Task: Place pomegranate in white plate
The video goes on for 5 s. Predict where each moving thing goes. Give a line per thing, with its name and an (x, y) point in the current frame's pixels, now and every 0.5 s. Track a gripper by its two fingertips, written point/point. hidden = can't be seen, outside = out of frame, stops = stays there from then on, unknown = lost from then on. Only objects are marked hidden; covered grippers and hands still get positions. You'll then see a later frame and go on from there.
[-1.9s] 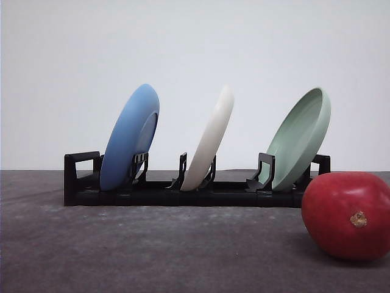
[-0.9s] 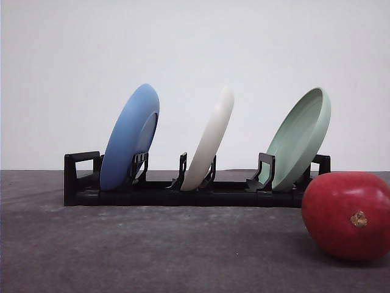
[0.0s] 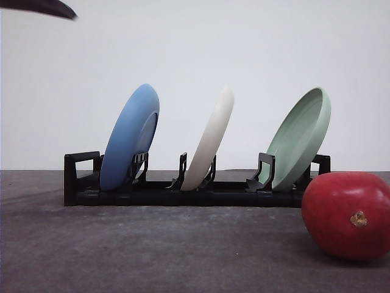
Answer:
white plate: (208, 138) (208, 138) (208, 138) (207, 137) (207, 137) (213, 106) (205, 26) (162, 5) (98, 38) (102, 136) (102, 232)
left gripper: (76, 17)/(101, 0) (165, 51)/(209, 2) (201, 85)/(249, 59) (209, 88)/(244, 74) (216, 91)/(239, 89) (224, 60)/(241, 66) outside outside outside outside (142, 242)/(149, 255)

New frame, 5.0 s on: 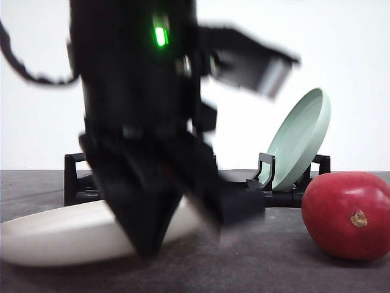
white plate: (102, 232) (107, 241) stops
red pomegranate: (348, 215) (348, 215) (348, 215) (348, 215) (348, 215) (348, 215) (342, 187) (228, 172) (132, 207) (112, 209) (112, 206)
left gripper: (142, 242)/(149, 255) (122, 200)/(181, 273) (90, 48)/(175, 35) outside outside outside outside outside outside outside outside
right gripper: outside outside outside outside (306, 187)/(389, 190) (294, 219)/(377, 219) (292, 194)/(377, 198) (179, 180)/(263, 188) (79, 223)/(168, 226) (58, 222)/(152, 231) (73, 109)/(161, 135)

